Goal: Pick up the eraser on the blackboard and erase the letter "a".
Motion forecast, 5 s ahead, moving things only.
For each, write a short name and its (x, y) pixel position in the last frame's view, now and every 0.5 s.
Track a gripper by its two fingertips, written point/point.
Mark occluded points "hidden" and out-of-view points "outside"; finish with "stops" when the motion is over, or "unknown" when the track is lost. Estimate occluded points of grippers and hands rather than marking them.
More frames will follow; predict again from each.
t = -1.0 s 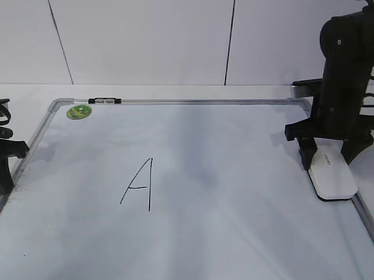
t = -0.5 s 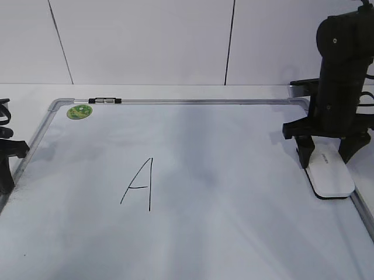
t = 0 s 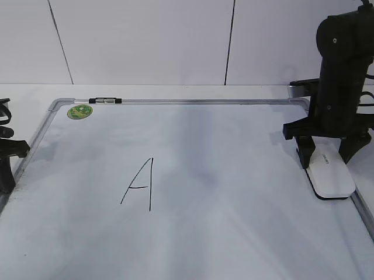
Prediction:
robot's left gripper: (33, 182)/(38, 181) (33, 181)/(39, 181) (33, 181)/(40, 180) (33, 181)/(41, 180) (33, 181)/(43, 180) (33, 181)/(45, 180) (29, 168)/(44, 166) (10, 124)/(27, 122) outside/(19, 95) outside outside
robot's right gripper: (305, 167)/(340, 163) (305, 167)/(340, 163) (305, 167)/(340, 162) (302, 163)/(336, 158) (301, 159)/(336, 156) (306, 143)/(342, 139) (315, 118)/(354, 115) (342, 73)/outside outside outside outside

